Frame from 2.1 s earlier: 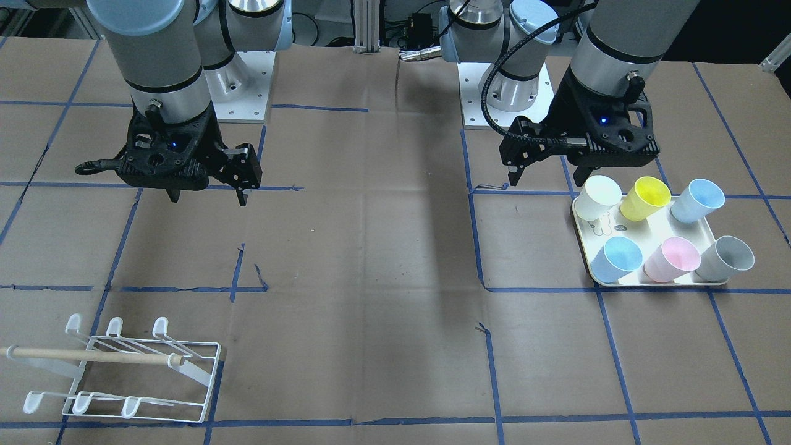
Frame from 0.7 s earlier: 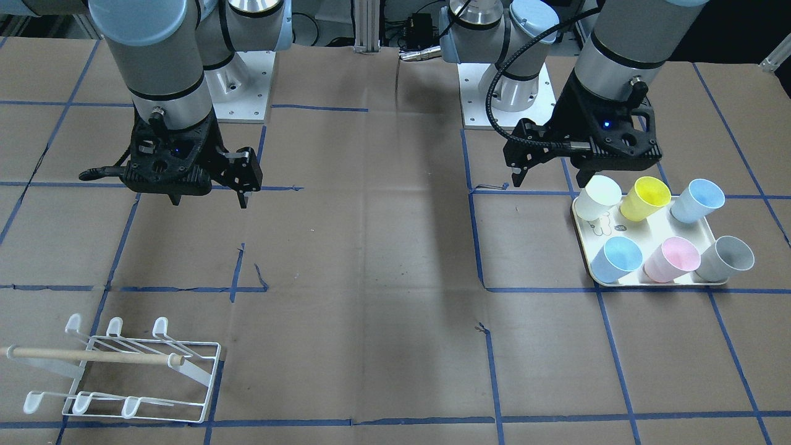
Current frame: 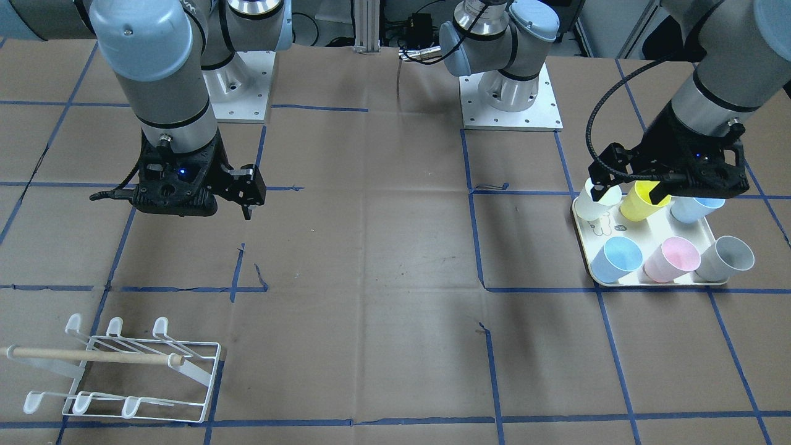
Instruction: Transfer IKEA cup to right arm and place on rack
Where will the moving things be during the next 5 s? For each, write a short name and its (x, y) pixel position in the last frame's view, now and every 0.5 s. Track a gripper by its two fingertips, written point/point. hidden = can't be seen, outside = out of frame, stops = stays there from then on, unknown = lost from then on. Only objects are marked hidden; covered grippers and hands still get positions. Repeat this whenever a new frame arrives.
light blue cup: (615, 260) (615, 260) (615, 260) (615, 260) (616, 260) (620, 261) (624, 261) (635, 261) (651, 265) (625, 289) (586, 305)
robot's left gripper: (649, 199)/(596, 197) (670, 211)/(621, 207) (655, 237)/(609, 234) (631, 249)/(589, 246) (619, 249)/(578, 247) (621, 250)/(580, 248) (615, 254)/(592, 253) (620, 254)/(619, 254) (661, 245)/(660, 245) (651, 260)/(650, 260) (577, 283)/(575, 282)
robot's right gripper: (247, 215)/(188, 212) (239, 252)/(181, 240) (227, 260)/(177, 248) (292, 206)/(251, 213) (318, 190)/(291, 198) (320, 190)/(297, 199) (315, 170)/(292, 193) (314, 160)/(295, 187) (315, 164)/(309, 182) (319, 160)/(316, 178) (313, 159)/(316, 176)

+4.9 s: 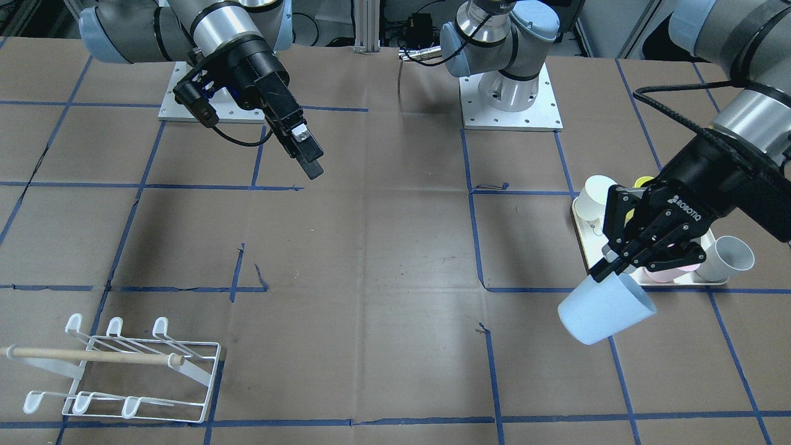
light blue cup: (606, 308) (527, 298) (448, 289) (392, 257) (378, 243) stops
robot's left gripper: (597, 279)/(596, 279) (498, 281)/(496, 280) (423, 258)/(422, 256) (384, 223)/(383, 222) (380, 215)/(379, 214) stops
robot's right gripper: (315, 160)/(317, 176) (312, 166)/(315, 181) (315, 191)/(318, 199) (314, 211)/(321, 213) (319, 229)/(327, 226) (335, 247)/(341, 241) (347, 255)/(352, 248) (356, 257)/(359, 249) (362, 256)/(363, 248) (368, 259)/(369, 251) (371, 260)/(371, 254)

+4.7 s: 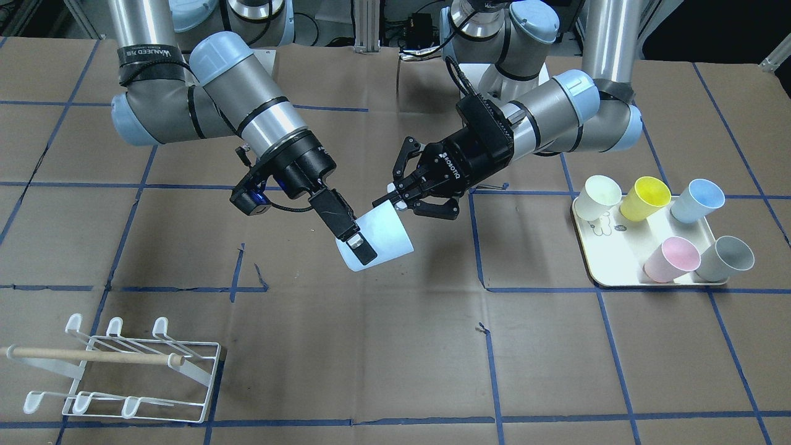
light blue cup: (376, 239) (376, 238) (372, 240) (350, 254) (320, 271) (247, 301) (173, 344) (114, 388) (77, 415) (91, 414) (127, 408)
robot's left gripper: (375, 211)/(375, 210) (378, 214)/(377, 212) (399, 235)/(374, 199) (451, 250)/(409, 199) (524, 287)/(473, 241) (570, 308)/(510, 287) (571, 237)/(511, 232) (573, 196)/(513, 193) (573, 192)/(513, 189) stops
robot's right gripper: (371, 260)/(371, 254) (371, 260)/(371, 254) (371, 259)/(371, 253) (368, 263)/(368, 257) (314, 291)/(309, 290) (254, 310)/(230, 320) (189, 351)/(143, 361) (122, 419)/(69, 425) (93, 438)/(40, 442) (110, 431)/(61, 435) (136, 420)/(89, 424)

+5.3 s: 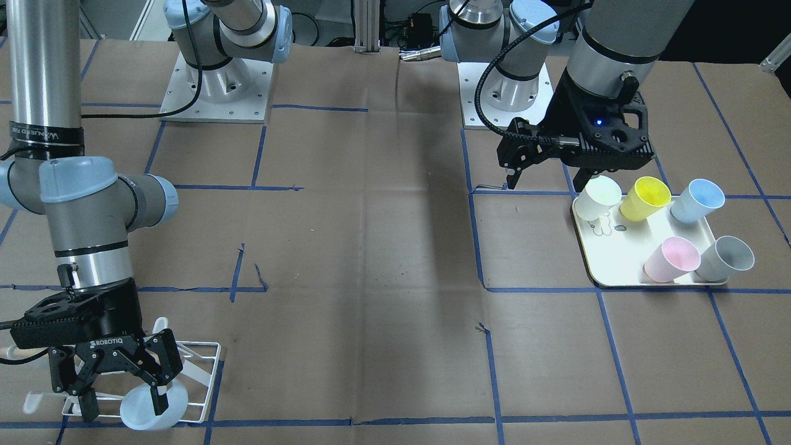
robot's left gripper: (573, 188)/(513, 186) (573, 188)/(513, 186) (573, 188)/(513, 186) (573, 187)/(513, 185) (575, 184)/(515, 182) (575, 183)/(515, 181) (575, 183)/(514, 181) (579, 181)/(519, 179) (629, 156)/(576, 156) (634, 136)/(591, 136) (612, 158)/(572, 158)
robot's right gripper: (155, 415)/(99, 421) (160, 410)/(94, 418) (158, 411)/(92, 418) (131, 395)/(56, 404) (104, 368)/(23, 379) (118, 353)/(37, 365) (165, 313)/(104, 322) (253, 265)/(222, 280) (293, 238)/(281, 250) (314, 223)/(313, 230) (314, 226)/(313, 232)

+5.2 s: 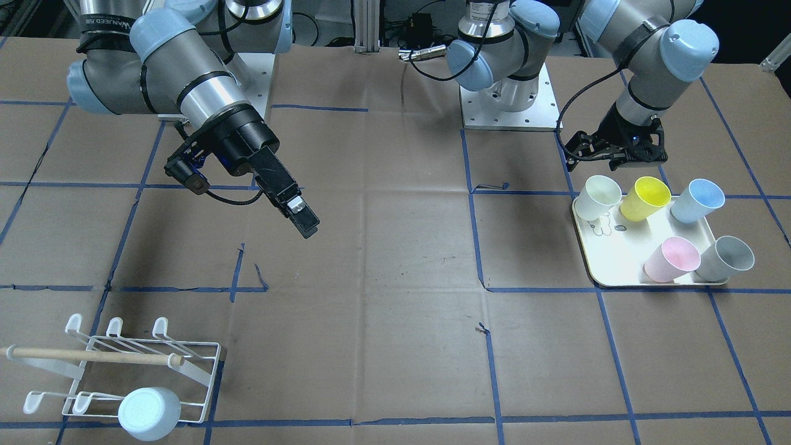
white cup: (598, 198) (598, 199) (597, 200) (608, 200) (640, 200) (667, 221) (679, 257) (569, 287) (496, 279) (428, 268) (413, 264)
robot's left gripper: (609, 166)/(570, 167) (606, 187)/(568, 188) (598, 195)/(562, 195) (594, 193)/(582, 193) (613, 193)/(612, 193) (668, 197)/(666, 197) (661, 248)/(659, 247) (560, 260)/(559, 259) (467, 252)/(466, 251) (414, 242)/(413, 240) (406, 238)/(405, 237)
robot's right gripper: (312, 228)/(312, 234) (310, 231)/(310, 237) (309, 237)/(310, 240) (309, 237)/(309, 241) (309, 239)/(310, 243) (309, 243)/(310, 245) (310, 243)/(310, 245) (310, 244)/(310, 245) (309, 243)/(310, 245) (310, 244)/(310, 246) (323, 240)/(324, 240)

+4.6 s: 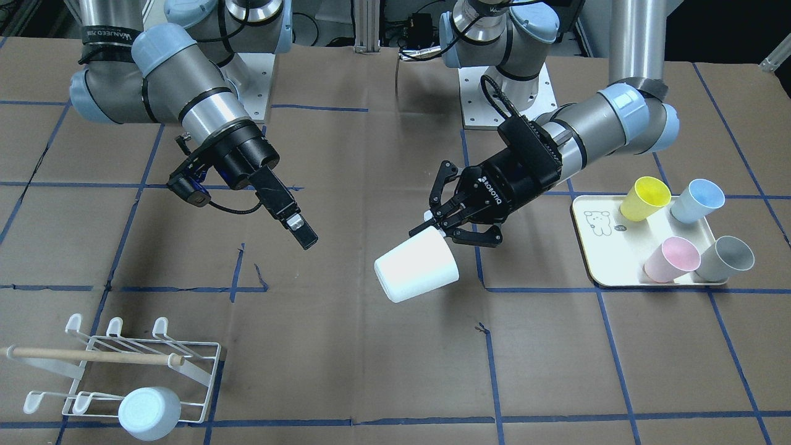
robot's left gripper: (412, 240)/(411, 239) (406, 238)/(405, 236) (406, 238)/(405, 236) (405, 236)/(404, 234) (405, 235)/(404, 233) (405, 234)/(404, 232) (405, 232)/(404, 231) (405, 232)/(404, 231) (405, 233)/(404, 231) (417, 249)/(400, 222) (451, 262)/(412, 207)
robot's right gripper: (311, 244)/(311, 245) (326, 239)/(327, 239) (350, 248)/(347, 248) (375, 266)/(369, 264) (387, 276)/(381, 272) (404, 282)/(394, 278) (406, 281)/(396, 277) (407, 281)/(398, 277) stops

